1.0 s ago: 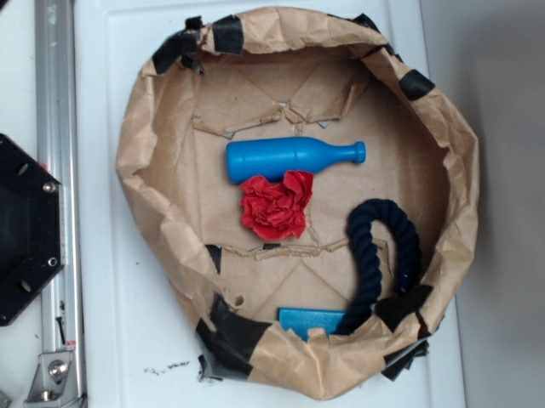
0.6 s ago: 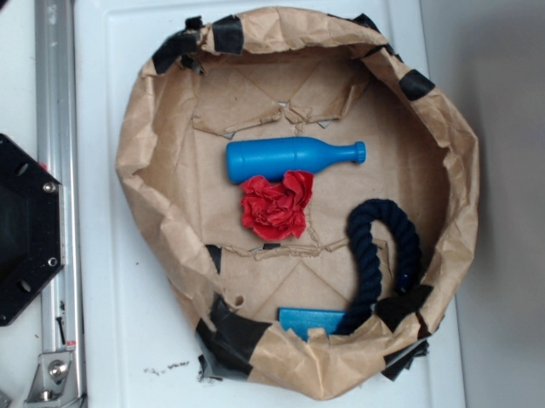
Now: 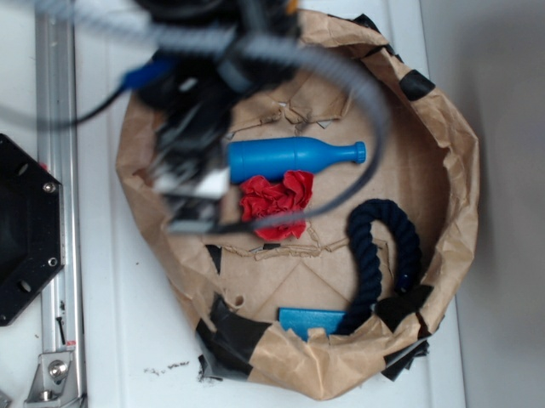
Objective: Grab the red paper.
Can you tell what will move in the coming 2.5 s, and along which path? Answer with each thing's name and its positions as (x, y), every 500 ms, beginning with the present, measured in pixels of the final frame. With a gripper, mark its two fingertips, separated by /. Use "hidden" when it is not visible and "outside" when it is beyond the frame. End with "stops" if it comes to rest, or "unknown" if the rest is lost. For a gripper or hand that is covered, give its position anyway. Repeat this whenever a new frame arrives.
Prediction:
crumpled red paper: (276, 205) (276, 205) (276, 205) (283, 213) (291, 220) (298, 228)
blue plastic bottle: (290, 158) (290, 158) (290, 158) (287, 155) (285, 152) (283, 149)
black robot gripper: (209, 106)/(260, 98) (258, 131)/(317, 144) (268, 136)/(328, 153) (271, 156)/(328, 170) (274, 176)/(328, 188) (276, 196)/(328, 205)

